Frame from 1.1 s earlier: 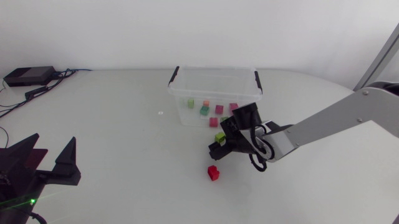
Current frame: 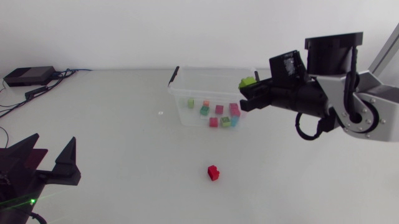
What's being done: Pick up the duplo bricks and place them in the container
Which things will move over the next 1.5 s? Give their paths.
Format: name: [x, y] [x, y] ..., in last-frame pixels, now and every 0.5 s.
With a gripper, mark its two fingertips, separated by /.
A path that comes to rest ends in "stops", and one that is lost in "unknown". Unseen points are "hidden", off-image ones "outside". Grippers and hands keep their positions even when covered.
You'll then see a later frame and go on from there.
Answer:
lime green duplo brick: [247, 83] [238, 79] [229, 114] hidden
robot's right gripper: [240, 94]/[248, 90] [231, 76]/[239, 74] [221, 104]/[238, 85] [236, 172]/[232, 143]

